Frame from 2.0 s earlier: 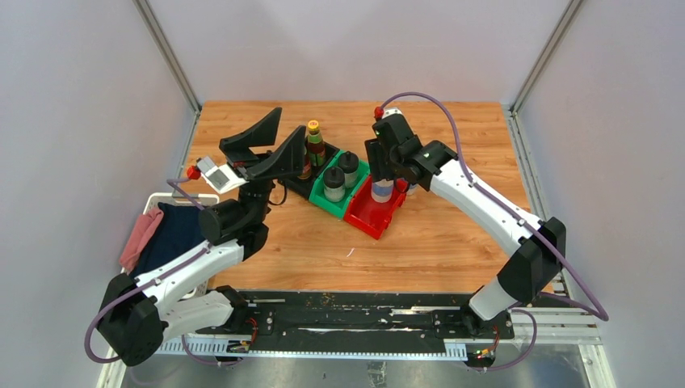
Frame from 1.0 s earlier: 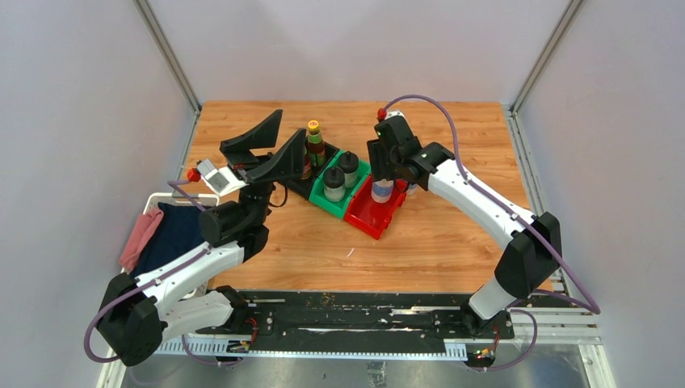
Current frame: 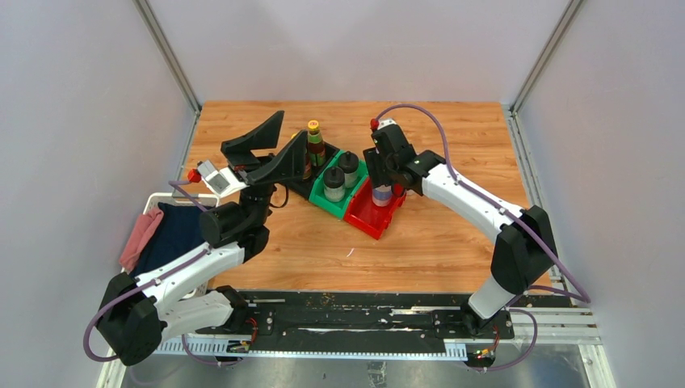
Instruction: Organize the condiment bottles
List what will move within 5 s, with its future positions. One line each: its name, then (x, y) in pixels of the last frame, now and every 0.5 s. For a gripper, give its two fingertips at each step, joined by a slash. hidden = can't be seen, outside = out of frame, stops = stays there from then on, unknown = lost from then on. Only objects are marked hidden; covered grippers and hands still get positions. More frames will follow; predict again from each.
robot's left gripper: (282, 110)/(303, 129) (282, 111)/(304, 130) (284, 111)/(306, 131) (285, 112)/(307, 132) (288, 113)/(309, 133) (290, 113)/(312, 134) stops
robot's right gripper: (375, 178)/(394, 172) (374, 177)/(393, 171) (373, 179)/(391, 172) (371, 178)/(389, 171) (370, 179)/(392, 171) (372, 178)/(391, 171) (374, 178)/(392, 171) (378, 179)/(395, 173) (374, 181)/(400, 172) (374, 178)/(400, 169) (376, 154)/(406, 146)

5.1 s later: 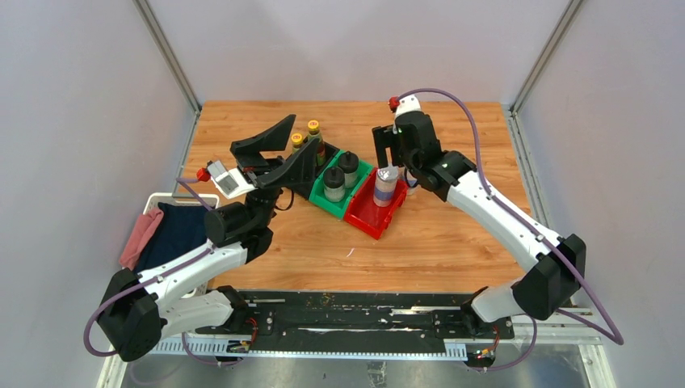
silver-lidded spice jar with blue label: (411, 177) (411, 177) (411, 177) (411, 177) (411, 177) (411, 177) (411, 177) (411, 177) (412, 175) (417, 159) (420, 146)
robot's right gripper: (382, 150)/(413, 142) (409, 148)/(440, 147) (404, 156)/(433, 155) (403, 160)/(432, 160) (402, 161)/(430, 161) (401, 163)/(429, 163) (401, 163)/(427, 163) (405, 163)/(423, 163) (405, 163)/(424, 163) (411, 150)/(431, 150) (423, 132)/(445, 131)

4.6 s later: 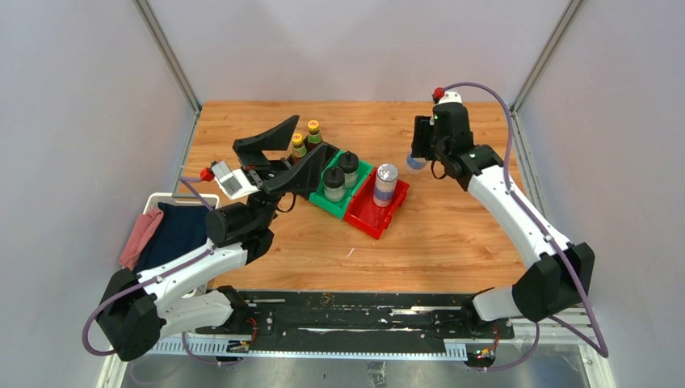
silver-lidded spice jar with blue label: (420, 153) (420, 144) (397, 156) (379, 170) (373, 177) (371, 181) (371, 183) (370, 188) (369, 194) stops
robot's left gripper: (298, 115)/(323, 143) (298, 116)/(323, 143) (298, 116)/(323, 143) (296, 116)/(321, 144) (295, 116)/(321, 144) (294, 117)/(319, 146) (288, 104)/(321, 132) (293, 70)/(330, 103) (313, 78)/(343, 116) (321, 83)/(349, 121) (325, 85)/(353, 124)
robot's right gripper: (415, 144)/(436, 144) (421, 132)/(443, 130) (393, 148)/(415, 141) (374, 163)/(394, 153) (363, 171)/(383, 160) (362, 175)/(381, 165) (362, 176)/(381, 166) (361, 180)/(380, 171) (357, 185)/(375, 176) (361, 191)/(379, 182) (361, 191)/(379, 183)

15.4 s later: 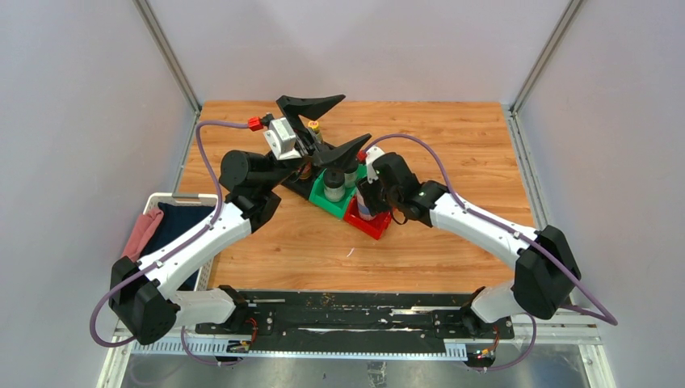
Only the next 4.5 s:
robot's left gripper: (346, 95)/(370, 133) (346, 96)/(371, 134) (346, 96)/(371, 133) (343, 91)/(370, 126) (336, 76)/(365, 102) (300, 79)/(329, 90) (279, 106)/(305, 110) (273, 111)/(300, 116) (260, 106)/(287, 109) (235, 108)/(262, 110)
robot's right gripper: (365, 203)/(378, 195) (360, 199)/(376, 188) (358, 193)/(376, 181) (357, 178)/(377, 165) (389, 129)/(414, 121) (409, 117)/(435, 110) (426, 127)/(455, 121) (427, 131)/(456, 126) (426, 133)/(455, 127) (440, 131)/(470, 127)

